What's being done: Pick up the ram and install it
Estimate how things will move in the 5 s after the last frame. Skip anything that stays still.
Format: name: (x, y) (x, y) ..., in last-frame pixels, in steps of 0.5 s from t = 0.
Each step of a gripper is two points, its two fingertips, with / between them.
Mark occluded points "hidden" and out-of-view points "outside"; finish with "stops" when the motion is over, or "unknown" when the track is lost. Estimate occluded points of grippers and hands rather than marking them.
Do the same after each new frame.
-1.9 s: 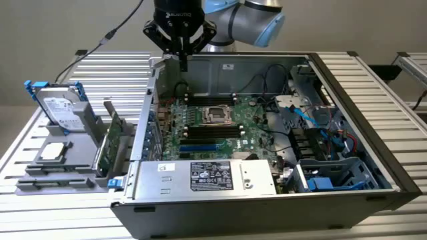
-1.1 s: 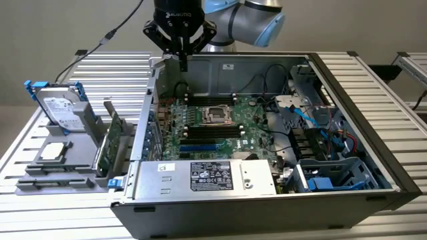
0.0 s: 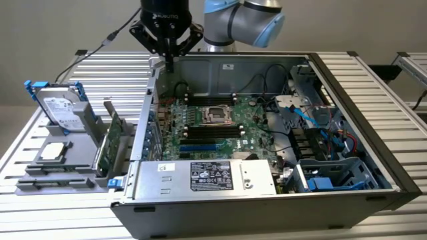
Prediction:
gripper: (170, 70)/(170, 70) (159, 73)/(159, 73) (147, 74)/(147, 74) (136, 76)/(135, 76) (123, 78)/(123, 78) (111, 81)/(110, 80) (97, 84)/(97, 84) (84, 87)/(83, 87) (69, 91)/(69, 91) (58, 98)/(58, 98) (51, 106)/(51, 106)

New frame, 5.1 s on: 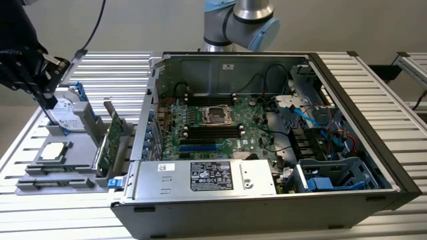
gripper: (50, 107)/(50, 107) (44, 112)/(44, 112) (38, 116)/(37, 116) (37, 117)/(36, 117) (37, 117)/(36, 117) (37, 117)/(36, 117) (36, 117)/(36, 117) (36, 118)/(36, 118) (37, 120)/(37, 120) (38, 122)/(37, 122) (39, 124)/(38, 124)

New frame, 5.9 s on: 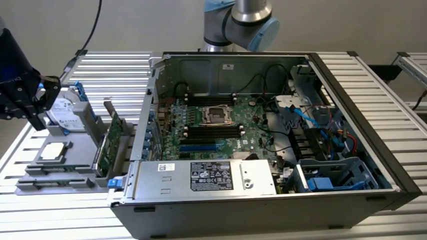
gripper: (41, 128)/(40, 128) (42, 130)/(42, 131) (43, 132)/(42, 132) (43, 134)/(43, 134) (44, 135)/(43, 135) (44, 136)/(44, 136) (44, 137)/(44, 137) (45, 138)/(45, 138) (45, 139)/(45, 139) stops

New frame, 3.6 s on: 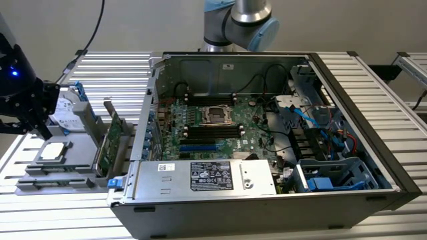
gripper: (45, 138)/(45, 139) (45, 139)/(45, 140) (46, 140)/(46, 141) (47, 141)/(46, 142) (47, 142)/(47, 143) (48, 142)/(47, 143) (49, 140)/(45, 146) (50, 143)/(45, 151) (50, 147)/(45, 155) (50, 152)/(46, 161) (50, 159)/(46, 168)

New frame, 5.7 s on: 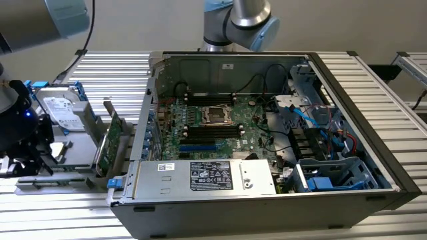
gripper: (51, 167)/(47, 176) (52, 170)/(49, 179) (54, 172)/(50, 181) (54, 174)/(51, 183) (56, 176)/(52, 185) (57, 178)/(54, 187) (59, 179)/(56, 188) stops

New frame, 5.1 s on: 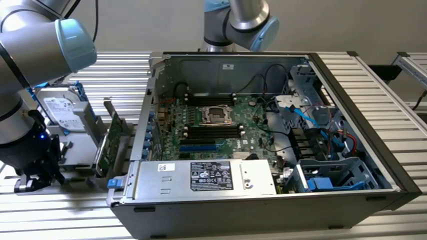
green RAM stick: (55, 183) (55, 183) (55, 183) (55, 183) (55, 183) (55, 183) (55, 183) (55, 183) (52, 179) (48, 174) (43, 169)
gripper: (59, 182)/(57, 187) (58, 183)/(58, 185) (58, 184)/(58, 185) (58, 184)/(58, 185) (59, 184)/(58, 186) (59, 184)/(58, 186) (59, 184)/(58, 186) (58, 183)/(58, 185) (55, 180)/(54, 182) (50, 176)/(49, 178) (46, 170)/(45, 172)

